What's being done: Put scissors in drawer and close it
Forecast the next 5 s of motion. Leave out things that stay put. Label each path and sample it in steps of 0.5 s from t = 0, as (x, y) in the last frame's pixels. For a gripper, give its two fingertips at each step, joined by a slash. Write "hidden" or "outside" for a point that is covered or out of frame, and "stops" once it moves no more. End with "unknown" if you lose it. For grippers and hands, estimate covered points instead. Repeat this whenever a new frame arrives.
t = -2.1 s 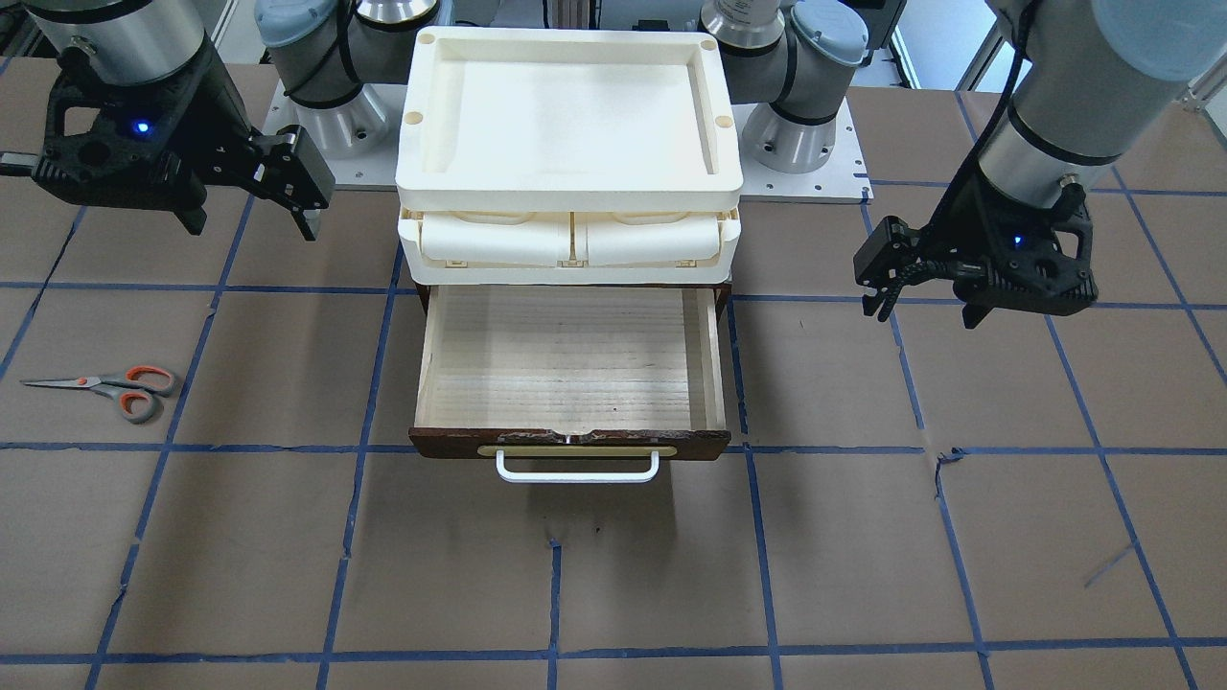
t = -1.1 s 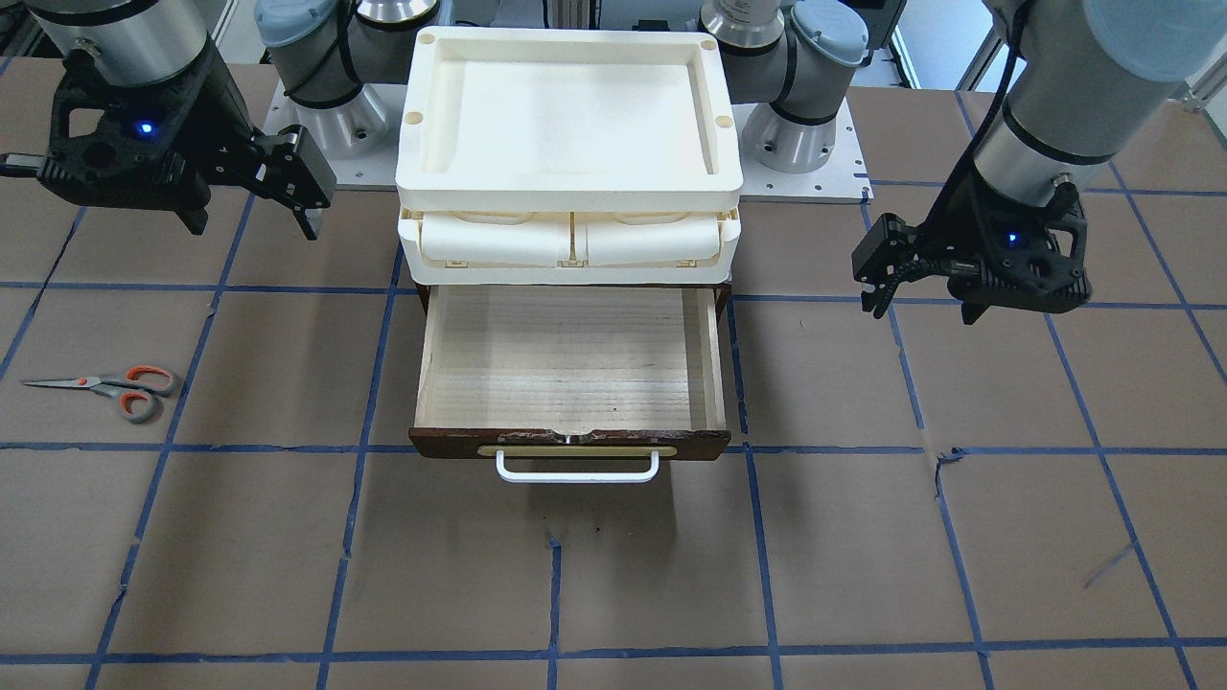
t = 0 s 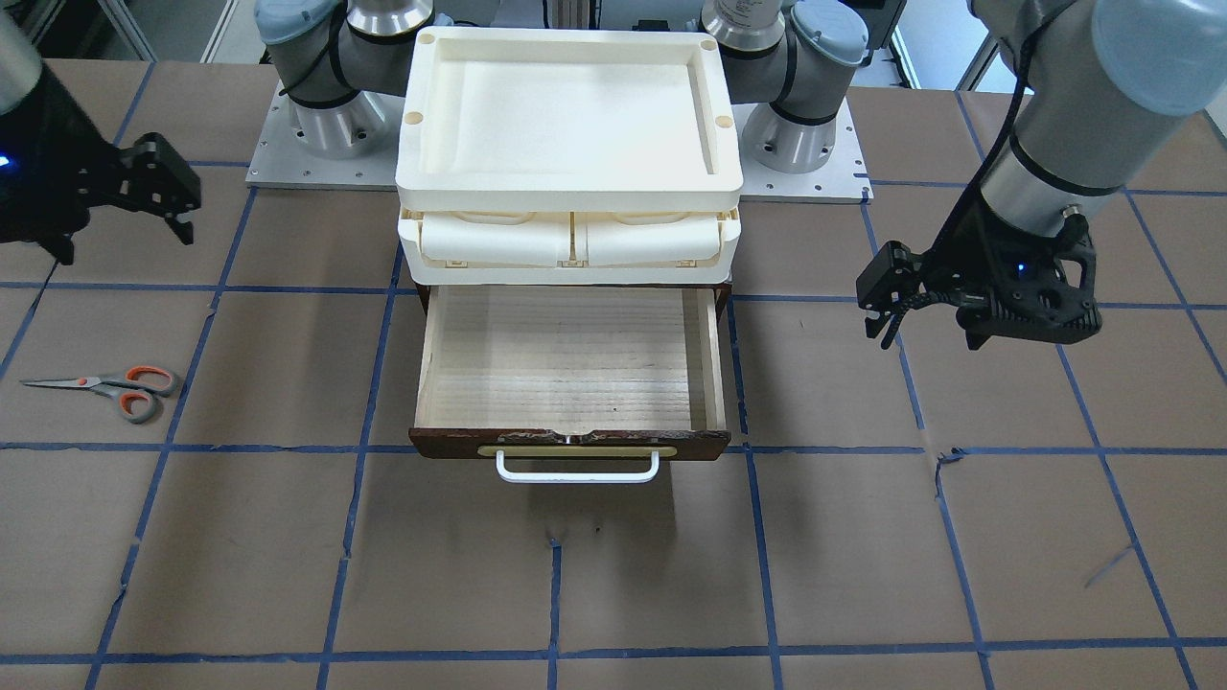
robot's left gripper: (965, 346)/(873, 336) (943, 380)/(854, 367) (942, 382)/(849, 367) (935, 349)/(842, 333) (931, 321)/(840, 305) stops
robot's right gripper: (173, 239)/(63, 260) (58, 254)/outside (30, 292)/outside (80, 326)/(49, 388) (98, 345)/(77, 406) (104, 352)/(82, 412) (111, 358)/(92, 418) (115, 364)/(98, 422) (115, 374)/(105, 413) (111, 383)/(104, 407) (62, 392)/(47, 417)

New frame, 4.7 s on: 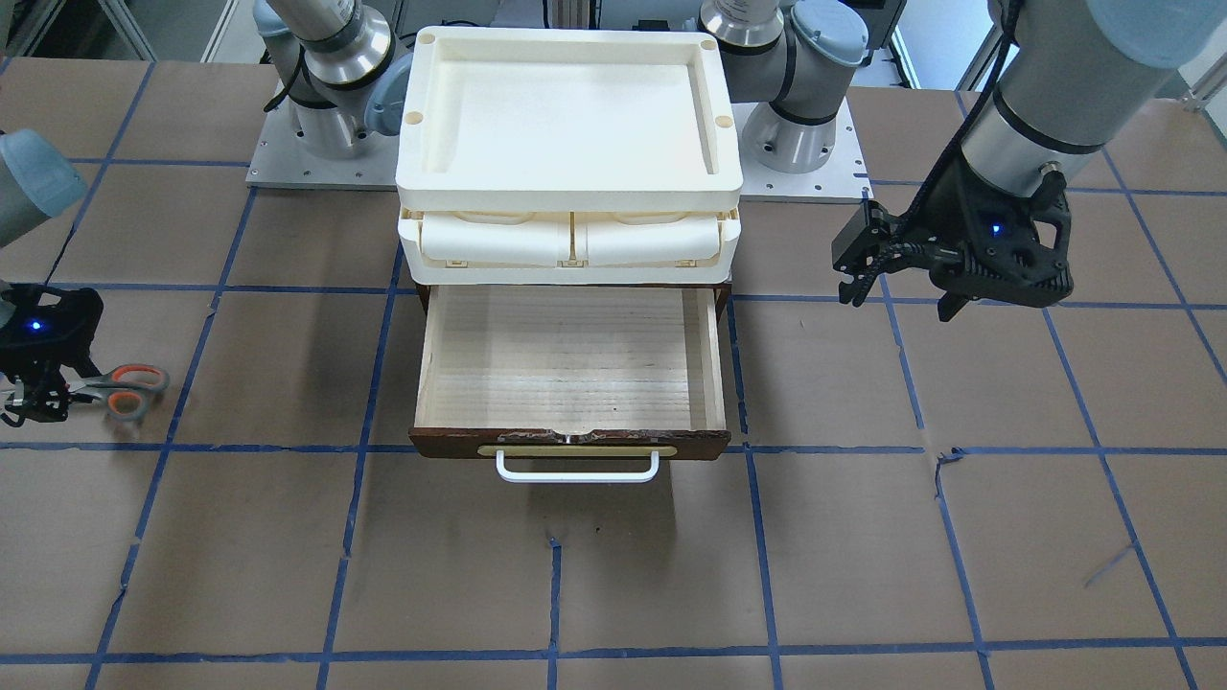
orange-handled scissors: (105, 389) (125, 381) (145, 374) (298, 357) (503, 346) (562, 364) (577, 376) (590, 387) stops
robot's right gripper: (95, 382)/(85, 407) (62, 399)/(45, 426) (166, 357)/(145, 387) (361, 320)/(343, 349) (507, 329)/(501, 358) (554, 351)/(552, 379) (573, 378)/(572, 406) (586, 374)/(584, 401) (580, 371)/(579, 398) stops

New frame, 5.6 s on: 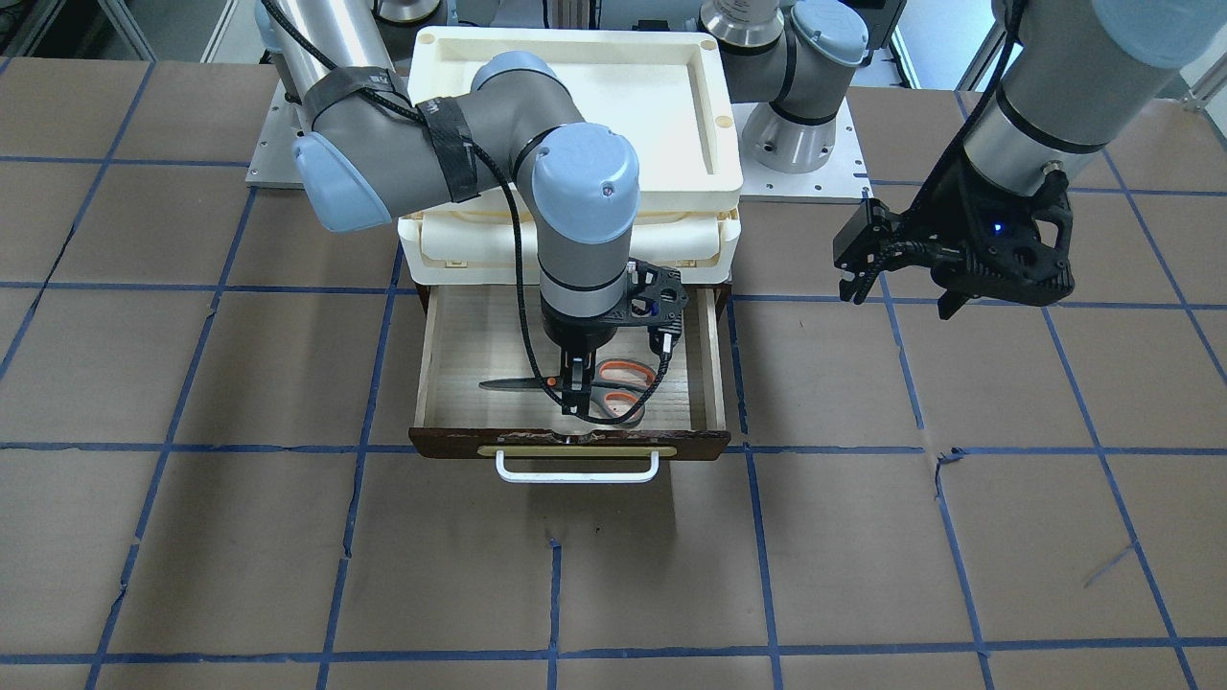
orange-handled scissors: (585, 389) (585, 389) (585, 389) (585, 389) (585, 389) (585, 387) (587, 377) (589, 367) (590, 360) stops
wooden drawer with white handle: (571, 374) (571, 374) (571, 374) (571, 374) (571, 374) (572, 372) (574, 365) (576, 358) (577, 352) stops
robot's left gripper: (937, 313)/(846, 296) (942, 320)/(851, 304) (935, 382)/(845, 365) (888, 494)/(803, 477) (801, 519)/(724, 519) (760, 492)/(687, 497) (751, 451)/(678, 456) (751, 424)/(679, 430) (752, 390)/(679, 396) (746, 370)/(674, 375) (750, 376)/(676, 379)
robot's right gripper: (581, 356)/(577, 404) (546, 325)/(529, 397) (363, 290)/(297, 367) (291, 278)/(187, 328) (329, 263)/(221, 287) (328, 252)/(222, 259) (312, 259)/(206, 263) (293, 273)/(185, 275) (266, 274)/(155, 273) (225, 277)/(114, 272) (222, 277)/(111, 272)

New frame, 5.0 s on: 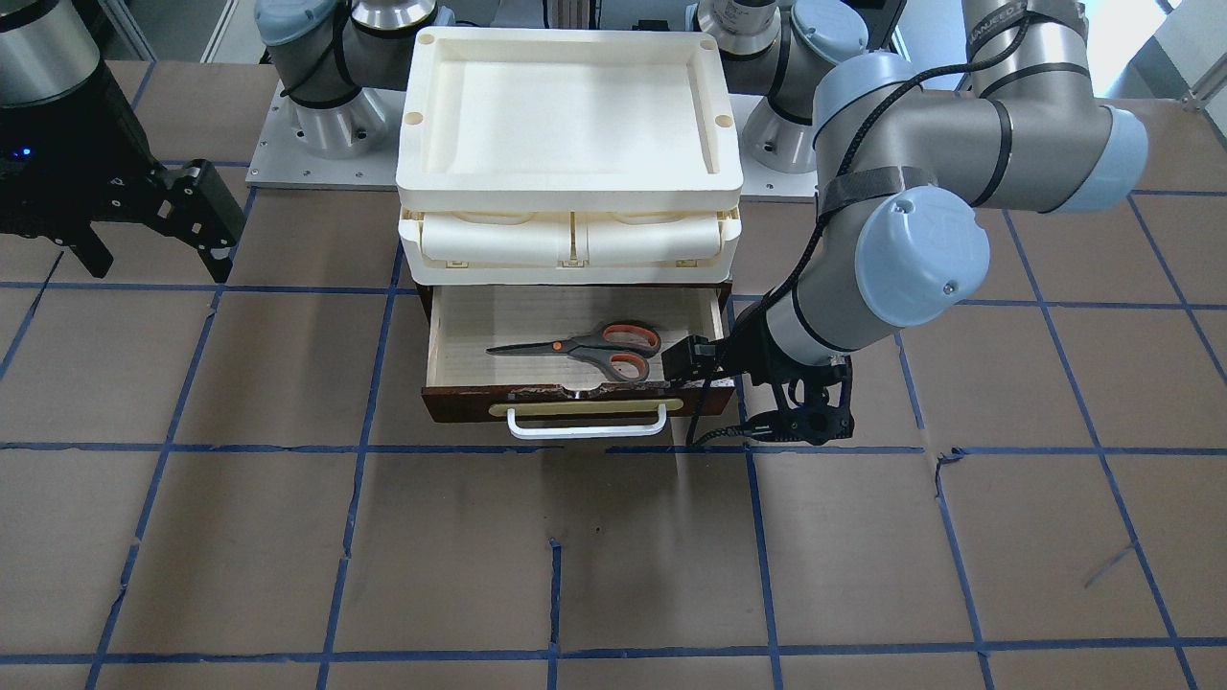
orange-handled scissors: (589, 351) (590, 349) (591, 348) (592, 347) (591, 332) (590, 317) (587, 303) (585, 293) hidden hidden hidden
wooden drawer with white handle: (577, 343) (579, 342) (581, 342) (583, 341) (580, 329) (577, 318) (575, 308) (573, 300) stops
robot's left gripper: (750, 377)/(676, 380) (749, 413)/(675, 414) (746, 411)/(674, 412) (747, 393)/(676, 396) (749, 375)/(678, 378) (741, 360)/(670, 363) (729, 344)/(658, 348) (726, 324)/(655, 329) (723, 314)/(653, 318) (722, 305)/(652, 309) (726, 324)/(654, 327)
robot's right gripper: (222, 277)/(111, 272) (231, 303)/(123, 298) (241, 304)/(134, 300) (315, 283)/(209, 287) (345, 275)/(240, 281) (347, 276)/(242, 282) (341, 280)/(237, 285) stops

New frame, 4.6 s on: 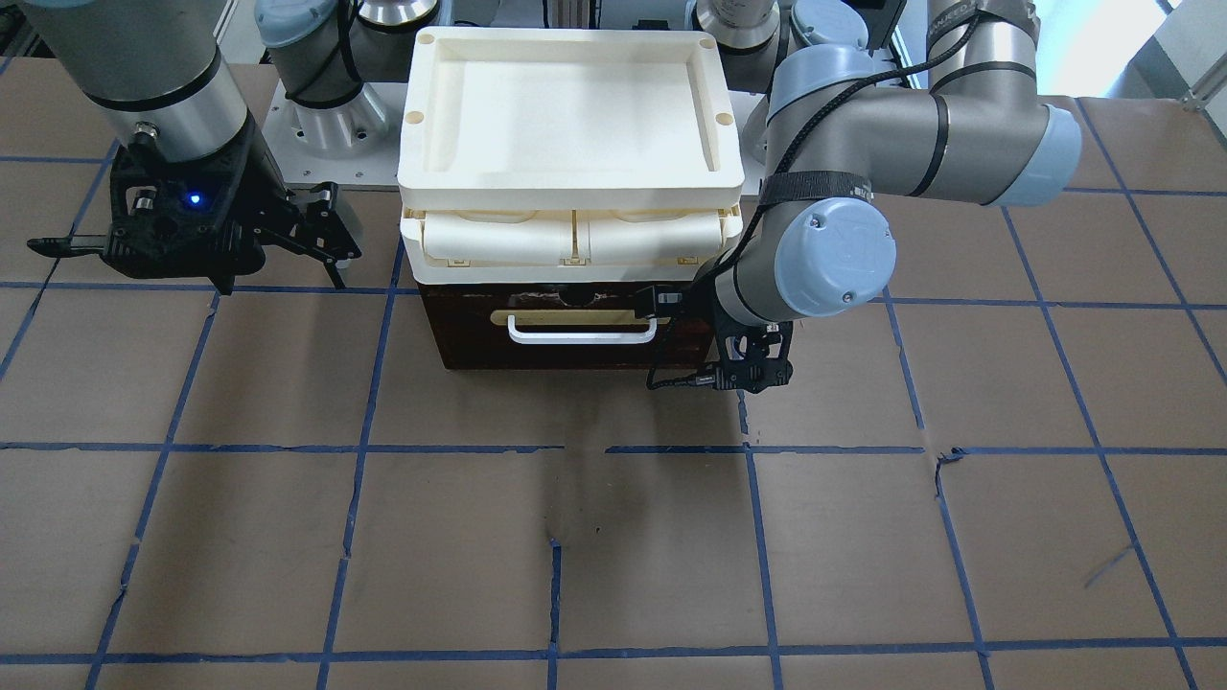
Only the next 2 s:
robot's left gripper: (722, 304)/(652, 309) (731, 338)/(658, 340) (843, 363)/(757, 372) (957, 311)/(865, 328) (942, 296)/(852, 310)

